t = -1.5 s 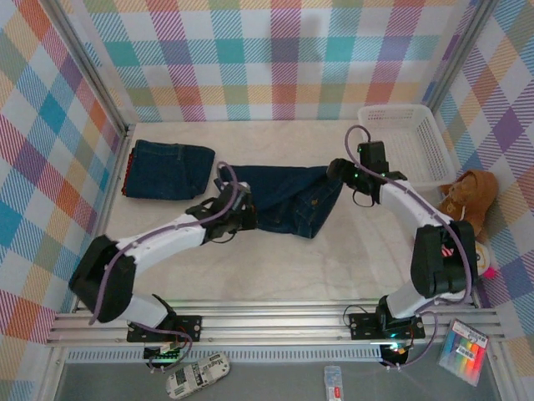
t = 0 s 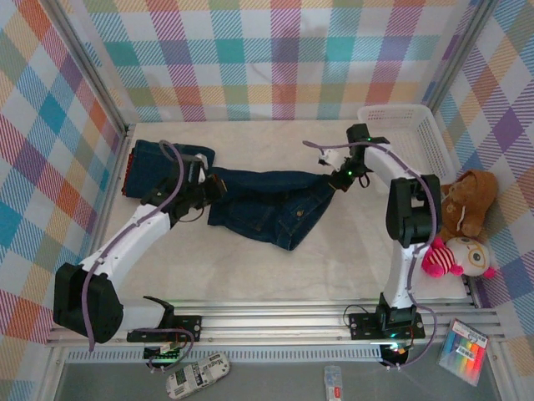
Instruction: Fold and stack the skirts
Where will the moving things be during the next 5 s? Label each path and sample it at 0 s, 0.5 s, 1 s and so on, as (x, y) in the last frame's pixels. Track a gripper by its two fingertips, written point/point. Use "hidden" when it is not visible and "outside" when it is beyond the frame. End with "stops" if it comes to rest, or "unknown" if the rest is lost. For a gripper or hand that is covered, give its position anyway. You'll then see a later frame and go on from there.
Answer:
denim skirt with buttons: (270, 204) (269, 186) (268, 168) (264, 176) (260, 201) (274, 206) (279, 205) (279, 205) (281, 208) stops
robot's left gripper: (221, 187)/(221, 187) (180, 108)/(181, 108) (179, 100)/(180, 100) (174, 104)/(175, 104) (177, 112)/(178, 112) (211, 149)/(226, 139) (228, 169)/(251, 155) (236, 227)/(258, 209) (229, 240)/(249, 220) (240, 156)/(260, 139) (246, 149)/(264, 133)
robot's right gripper: (333, 184)/(333, 183) (354, 117)/(355, 116) (357, 125)/(358, 124) (356, 144)/(356, 143) (354, 167)/(355, 166) (333, 169)/(348, 158) (337, 161)/(365, 165) (322, 190)/(341, 207) (320, 208)/(339, 227) (312, 160)/(333, 176) (312, 154)/(333, 167)

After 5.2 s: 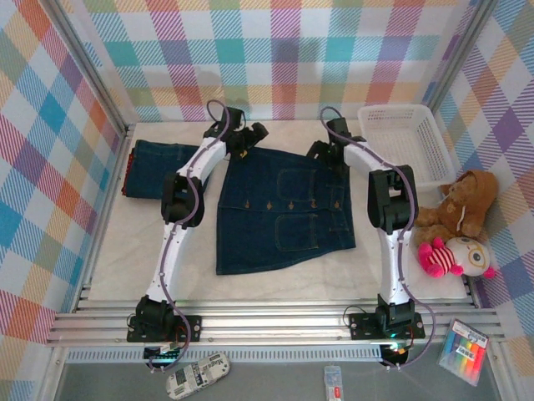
robot's left gripper: (245, 151)/(263, 136) (242, 151)/(258, 134) (232, 142)/(249, 127) (230, 138)/(249, 122) (199, 179)/(219, 159) (192, 191)/(212, 170) (193, 193)/(213, 171) (193, 193)/(213, 171) (187, 235)/(207, 214) (196, 275)/(206, 260) (209, 271)/(216, 261)
robot's right gripper: (314, 157)/(336, 171) (314, 156)/(335, 170) (309, 151)/(329, 166) (319, 161)/(340, 178) (335, 218)/(356, 234) (335, 232)/(348, 248) (336, 233)/(345, 245) (341, 240)/(341, 240) stops

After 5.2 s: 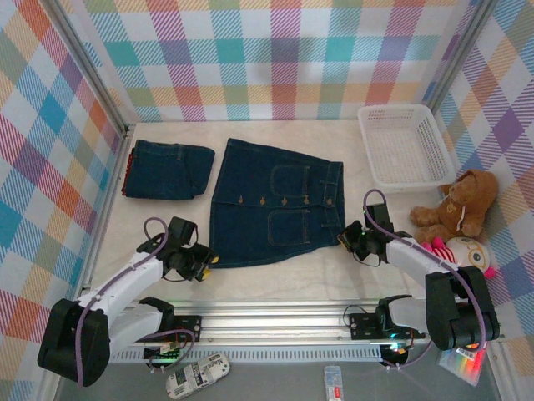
denim skirt with buttons: (275, 204) (275, 204) (275, 205) (275, 200) (275, 184) (274, 178) (274, 177) (275, 177) (275, 179) (275, 189) (275, 195)
robot's left gripper: (209, 271)/(216, 261) (210, 269)/(216, 260) (212, 268)/(213, 268) (203, 231)/(203, 230) (204, 159)/(204, 158) (213, 134)/(214, 134) (220, 131)/(220, 131) (221, 146)/(243, 133) (246, 174)/(267, 160) (239, 193)/(260, 179) (242, 206)/(261, 187)
robot's right gripper: (340, 239)/(341, 239) (340, 238)/(341, 239) (341, 238)/(341, 238) (346, 232)/(347, 233) (351, 191)/(352, 192) (349, 174)/(349, 175) (344, 168)/(344, 169) (332, 152)/(346, 175) (304, 168)/(322, 185) (303, 180)/(323, 193) (288, 180)/(307, 195)

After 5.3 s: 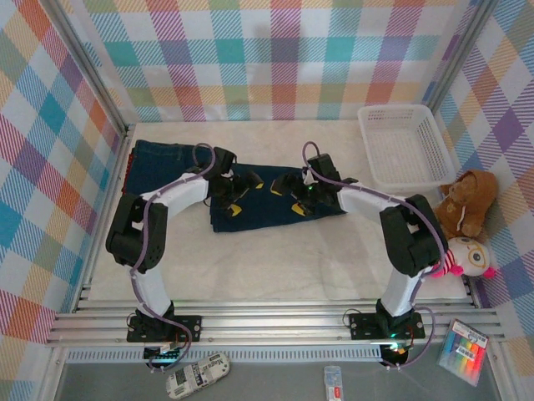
robot's left gripper: (241, 208)/(259, 187) (235, 216)/(254, 198) (234, 181)/(254, 164) (231, 171)/(250, 155) (229, 176)/(249, 160) (237, 171)/(258, 157) (279, 207)/(285, 205) (282, 220)/(285, 219) stops
robot's right gripper: (274, 190)/(293, 206) (297, 194)/(317, 211) (294, 163)/(315, 176) (289, 157)/(311, 170) (299, 164)/(322, 176) (315, 173)/(338, 187) (327, 202)/(346, 220) (329, 195)/(341, 216) (332, 199)/(340, 216) (332, 198)/(340, 214) (333, 198)/(338, 210)

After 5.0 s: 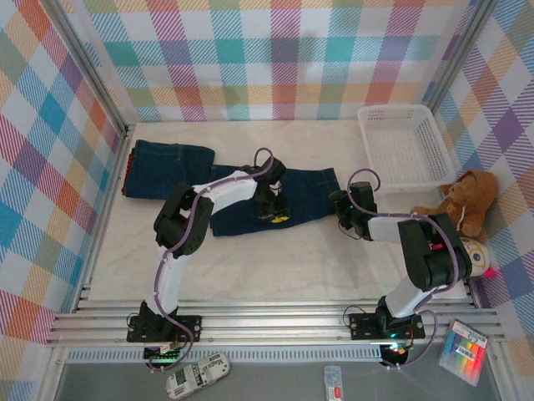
denim skirt with buttons: (273, 198) (272, 199) (274, 199) (273, 199) (260, 200) (260, 200) (259, 200) (259, 201) (263, 205) (270, 210) (273, 212)
robot's left gripper: (282, 221)/(286, 219) (231, 196)/(238, 191) (219, 211)/(224, 208) (228, 207)/(229, 206) (228, 205)/(228, 205) (229, 205)/(229, 205) (224, 207)/(227, 205) (225, 192)/(230, 189) (253, 214)/(258, 211) (254, 203)/(259, 202) (233, 205)/(243, 201)
robot's right gripper: (333, 199)/(338, 210) (336, 204)/(337, 205) (347, 203)/(348, 205) (307, 170)/(309, 170) (243, 214)/(244, 212) (240, 205)/(241, 204) (241, 225)/(245, 215) (265, 177)/(265, 177) (274, 184)/(275, 184) (285, 227)/(289, 229) (297, 197)/(307, 202)

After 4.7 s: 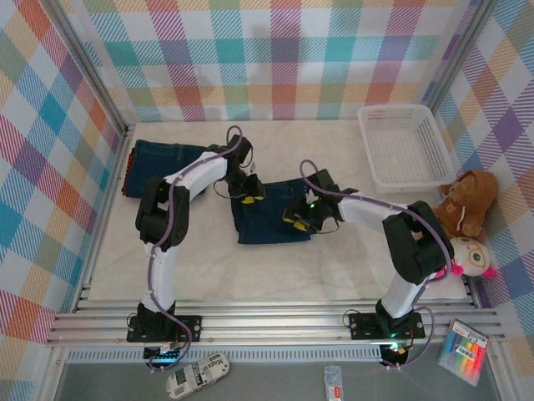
denim skirt with buttons: (273, 212) (273, 212) (274, 212) (273, 204) (270, 202) (267, 204) (265, 205) (264, 206) (263, 207) stops
robot's left gripper: (253, 200)/(260, 198) (234, 219)/(244, 213) (238, 221)/(250, 213) (232, 216)/(251, 204) (236, 219)/(244, 214) (233, 221)/(240, 218) (237, 195)/(249, 187) (244, 194)/(253, 185) (238, 195)/(256, 175) (250, 231)/(266, 209) (241, 234)/(259, 213)
robot's right gripper: (286, 218)/(295, 224) (293, 195)/(303, 197) (287, 195)/(289, 195) (281, 175)/(281, 175) (276, 171)/(276, 171) (276, 176)/(285, 176) (270, 190)/(290, 189) (269, 202)/(289, 206) (270, 196)/(290, 203) (270, 200)/(289, 208) (271, 198)/(290, 209)

